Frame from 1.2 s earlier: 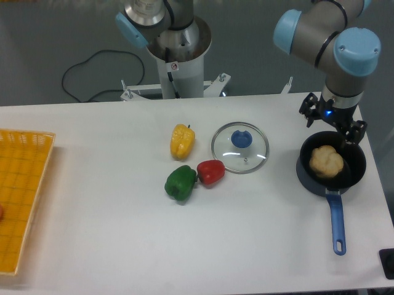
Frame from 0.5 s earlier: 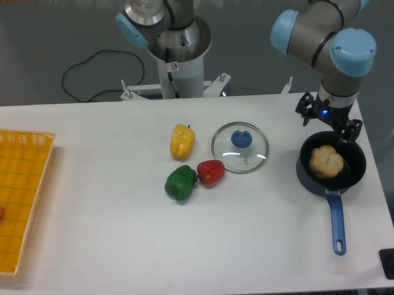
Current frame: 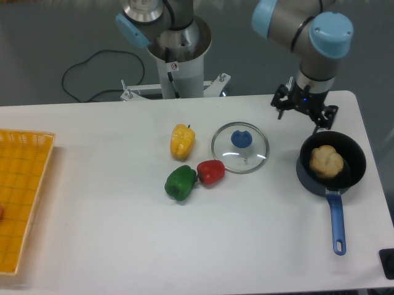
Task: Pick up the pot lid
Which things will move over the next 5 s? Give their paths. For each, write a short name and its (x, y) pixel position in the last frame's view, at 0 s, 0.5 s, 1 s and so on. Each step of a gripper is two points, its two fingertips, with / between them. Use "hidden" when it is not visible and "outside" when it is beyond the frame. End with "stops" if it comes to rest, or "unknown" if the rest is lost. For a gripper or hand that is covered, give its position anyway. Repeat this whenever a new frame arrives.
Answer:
gripper: (315, 130)/(283, 117) (281, 123)/(251, 110) (270, 119)/(240, 113) (257, 127)/(226, 123) (254, 133)/(223, 131) (257, 138)/(227, 135) (258, 141)/(228, 139) (256, 142)/(227, 140) (254, 142)/(226, 139) (252, 143)/(229, 140) (248, 144)/(233, 142)

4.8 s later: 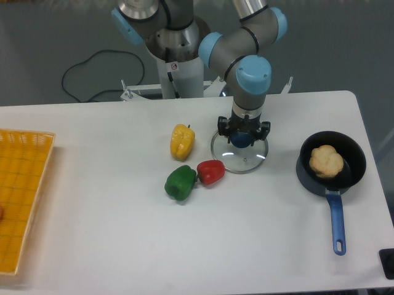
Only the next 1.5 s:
glass pot lid with blue knob: (239, 147) (241, 149) (247, 145) (254, 139)
gripper: (250, 143)/(231, 141) (248, 144)/(235, 142) (254, 141)/(241, 140) (262, 133)/(248, 131)

